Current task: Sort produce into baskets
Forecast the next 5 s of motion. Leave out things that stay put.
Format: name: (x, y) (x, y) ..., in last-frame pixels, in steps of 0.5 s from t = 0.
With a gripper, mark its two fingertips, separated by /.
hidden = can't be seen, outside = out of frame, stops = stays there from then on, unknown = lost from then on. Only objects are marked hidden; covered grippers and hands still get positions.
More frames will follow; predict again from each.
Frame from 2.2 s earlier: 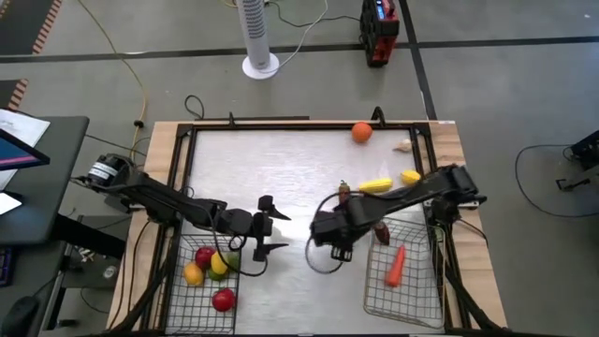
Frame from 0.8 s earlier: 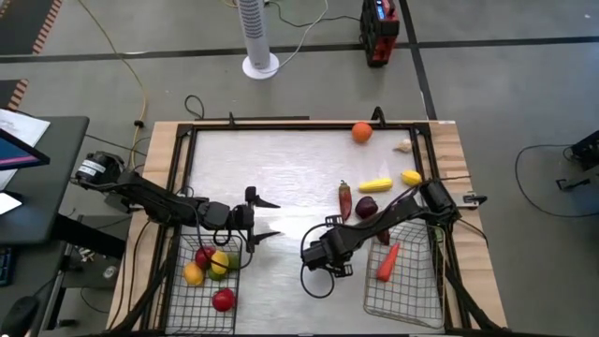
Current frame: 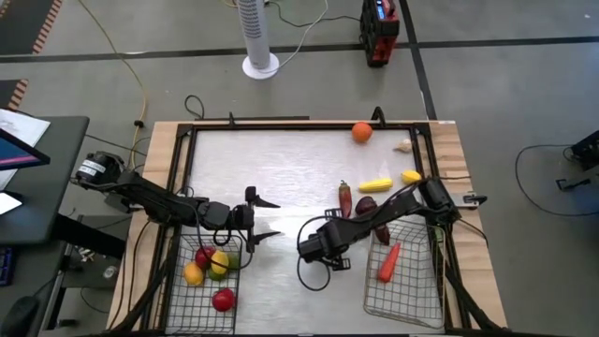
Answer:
robot's right gripper: (338, 237)/(338, 236) (330, 225)/(330, 224) (335, 243)/(335, 242) (385, 249)/(387, 245) (386, 249)/(396, 237) (358, 212)/(367, 201) (336, 179)/(344, 169) (330, 164)/(339, 154) (336, 169)/(345, 160) (338, 168)/(347, 160) (338, 172)/(348, 165)

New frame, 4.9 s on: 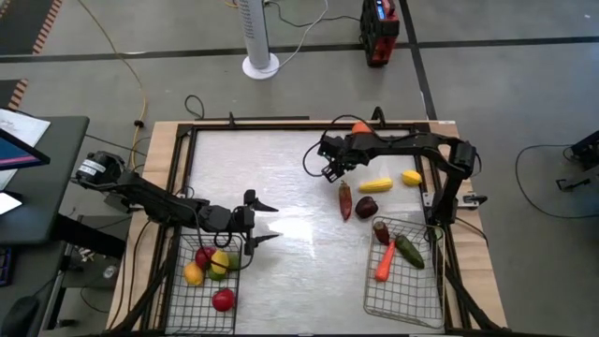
long red pepper: (344, 200) (344, 200) (344, 200) (347, 200) (351, 198) hidden (325, 188) (320, 187) (319, 183) hidden (327, 182)
robot's right gripper: (338, 169)/(348, 162) (338, 178)/(349, 171) (339, 181)/(346, 176) (342, 182)/(346, 180) (343, 182)/(344, 182) (335, 178)/(335, 178) (344, 182)/(344, 182) (318, 185)/(325, 176) (310, 186)/(314, 174) (304, 194)/(307, 182) (309, 183)/(314, 174)

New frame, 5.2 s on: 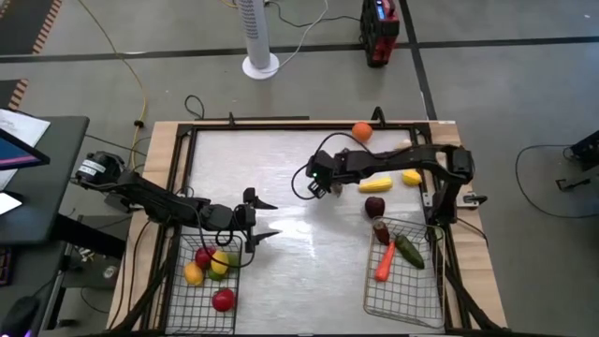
long red pepper: (327, 182) (328, 182) hidden hidden hidden hidden (398, 239) (404, 263) stops
robot's right gripper: (320, 177)/(328, 169) (329, 181)/(338, 174) (330, 184)/(337, 179) (327, 181)/(333, 176) (337, 192)/(342, 186) (374, 223)/(378, 216) (405, 249)/(413, 242) (403, 256)/(416, 247) (378, 220)/(390, 211) (362, 197)/(374, 186) (365, 195)/(370, 181)

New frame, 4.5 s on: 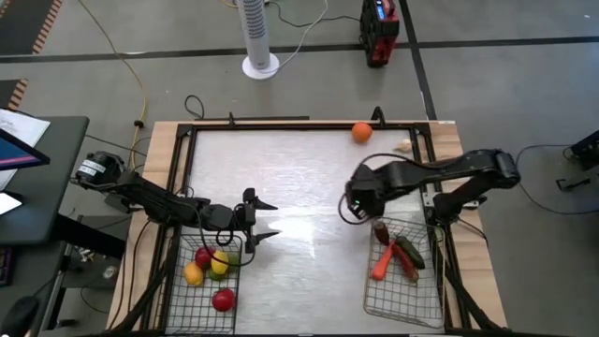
yellow corn cob: hidden (375, 185) (377, 186) (378, 187) (363, 188) (356, 204) (373, 225) hidden (381, 259) stops
robot's right gripper: (363, 198)/(375, 187) (364, 195)/(370, 181) (370, 195)/(373, 181) (372, 190)/(373, 185) (354, 185)/(355, 179) (342, 202)/(344, 196) (363, 229)/(366, 223) (392, 245)/(397, 238) (393, 246)/(406, 235) (379, 229)/(391, 217) (372, 186)/(383, 175)

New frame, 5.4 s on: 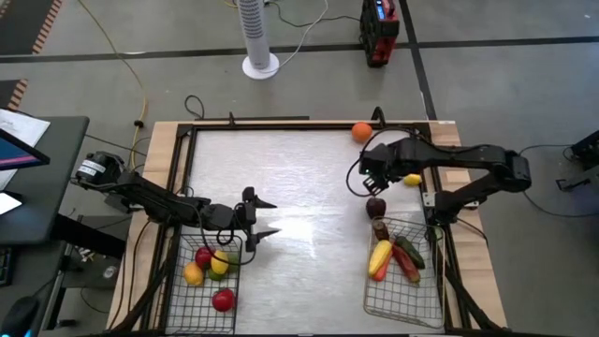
dark red apple: (375, 208) (375, 208) (368, 211) (362, 213) (355, 216) (360, 220) stops
robot's right gripper: (380, 179)/(393, 170) (395, 196)/(406, 187) (361, 209)/(371, 201) (325, 200)/(333, 192) (319, 207)/(325, 193) (333, 223)/(338, 201) (349, 221)/(361, 202) (354, 226)/(360, 205) (353, 222)/(362, 202) (360, 225)/(358, 203) (364, 228)/(352, 209)

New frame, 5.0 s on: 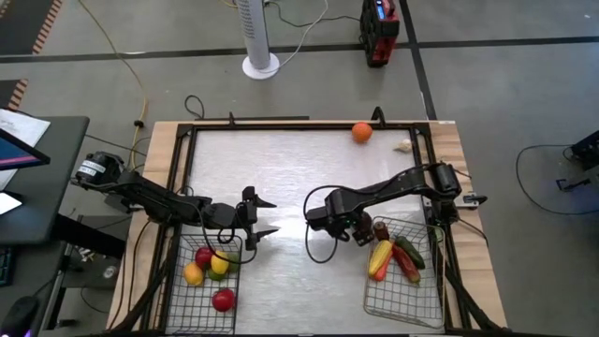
dark red apple: (361, 222) (362, 222) (366, 222) (367, 222) (347, 222) (314, 234) (290, 242) (270, 243) (255, 239) (240, 234) (222, 242)
robot's left gripper: (277, 207)/(278, 229) (277, 207)/(279, 229) (277, 207)/(278, 229) (277, 207)/(278, 229) (277, 207)/(278, 229) (272, 207)/(273, 230) (266, 205)/(267, 228) (257, 201)/(257, 224) (247, 204)/(245, 227) (235, 198)/(235, 222) (230, 190)/(233, 213)
robot's right gripper: (364, 228)/(352, 209) (356, 231)/(359, 209) (365, 233)/(366, 211) (364, 231)/(365, 212) (349, 230)/(349, 211) (313, 245)/(313, 226) (290, 253)/(289, 232) (270, 255)/(266, 232) (260, 252)/(253, 229) (244, 244)/(237, 219) (226, 253)/(221, 229)

